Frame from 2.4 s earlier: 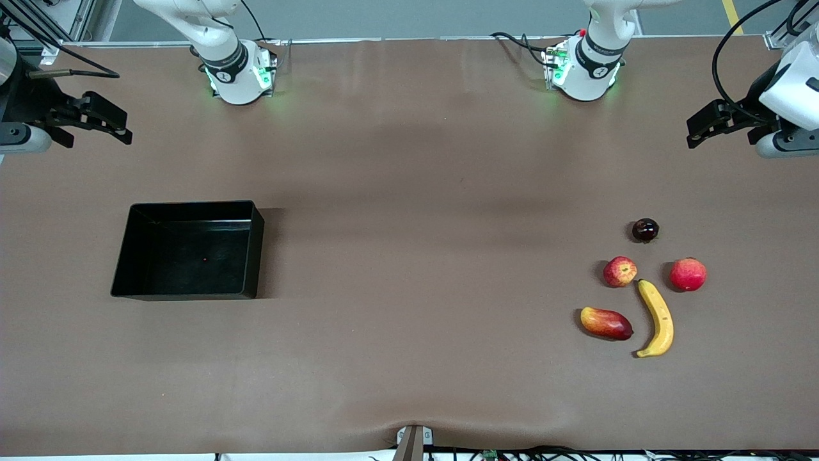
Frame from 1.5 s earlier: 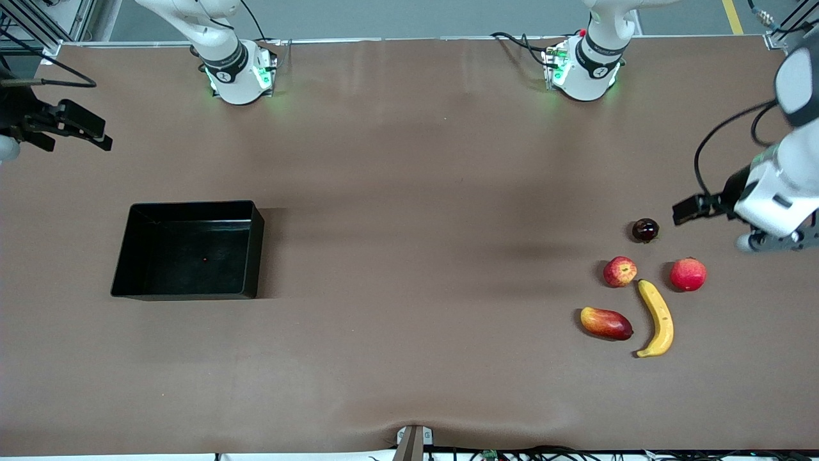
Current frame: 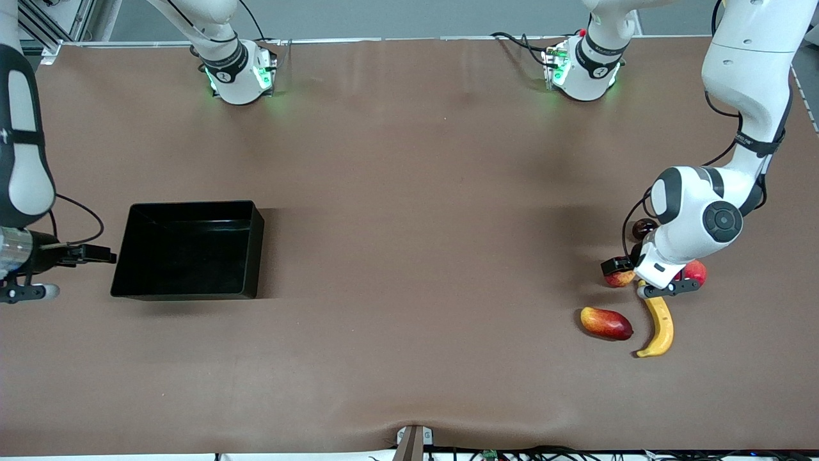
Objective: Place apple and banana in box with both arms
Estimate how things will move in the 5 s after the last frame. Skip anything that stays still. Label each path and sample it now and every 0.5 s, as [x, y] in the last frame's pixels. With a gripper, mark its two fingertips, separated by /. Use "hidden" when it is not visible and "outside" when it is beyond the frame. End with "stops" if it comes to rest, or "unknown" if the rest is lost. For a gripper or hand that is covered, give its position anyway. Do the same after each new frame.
black box: [188, 250] [188, 250] [188, 250] [191, 247] [236, 241] [307, 239] [401, 241] [444, 241] stops
red-yellow apple: [619, 271] [622, 276] [618, 271] [609, 251] [618, 246] [624, 242] [624, 240] [598, 230] [566, 218] hidden hidden
robot's left gripper: [606, 273]/[637, 268] [609, 279]/[633, 275] [601, 268]/[628, 266] [592, 247]/[622, 245] [603, 241]/[635, 238] [609, 239]/[641, 236] [609, 239]/[640, 236] [594, 229]/[625, 225] [521, 208]/[550, 205] [466, 210]/[492, 209] [460, 218]/[484, 216]
robot's right gripper: [75, 262]/[113, 259] [102, 266]/[135, 263] [116, 260]/[128, 259] [125, 258]/[127, 258] [156, 255]/[158, 254] [257, 255]/[259, 254] [351, 248]/[353, 248] [385, 243]/[388, 243] [333, 267]/[362, 268] [234, 271]/[271, 280] [126, 257]/[163, 268]

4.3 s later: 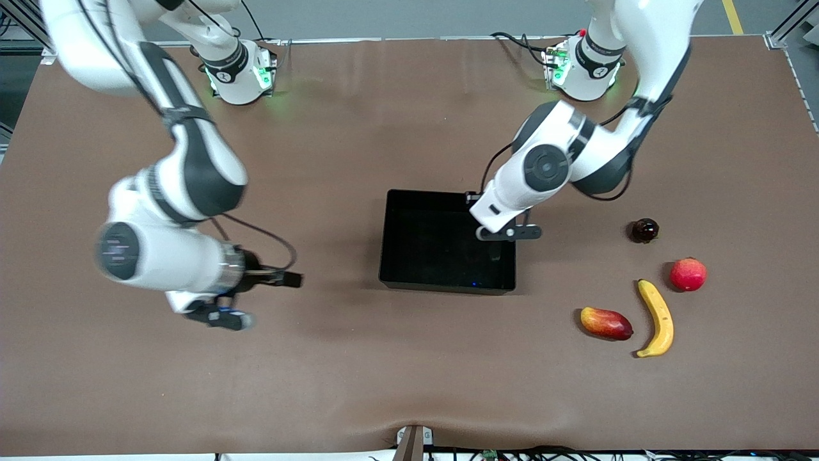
yellow banana: [658, 319] [658, 319] [658, 319] [658, 319] [658, 319] [658, 319] [658, 319] [665, 320] [628, 305] [548, 274] [451, 239]
robot's left gripper: [474, 205]/[501, 204] [461, 218]/[486, 217] [456, 219]/[484, 214] [499, 240]/[537, 232] [612, 285]/[651, 276] [649, 315]/[684, 307] [650, 316]/[677, 310] [661, 318]/[673, 315] [654, 305]/[668, 302] [538, 271]/[552, 269] [447, 228]/[460, 225]
robot's right gripper: [264, 274]/[301, 281] [164, 262]/[201, 271] [63, 234]/[109, 240] [23, 163]/[78, 166] [36, 151]/[91, 152] [14, 146]/[69, 147] stops

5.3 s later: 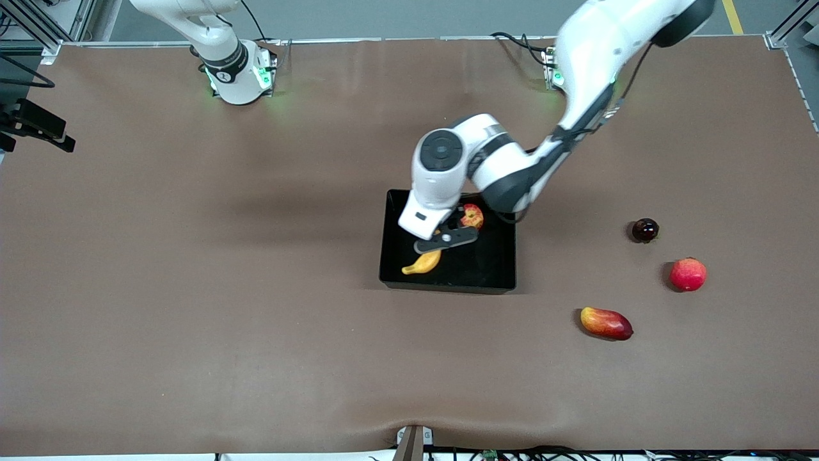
robot's left gripper: [424, 232]/[437, 229] [421, 233]/[432, 230] [415, 244]/[435, 241] [505, 264]/[547, 248] [604, 224]/[656, 209] [625, 196]/[680, 191] [639, 182]/[693, 183] [647, 182]/[701, 182] [654, 178]/[707, 178] [650, 178]/[703, 177] [657, 171]/[712, 171]

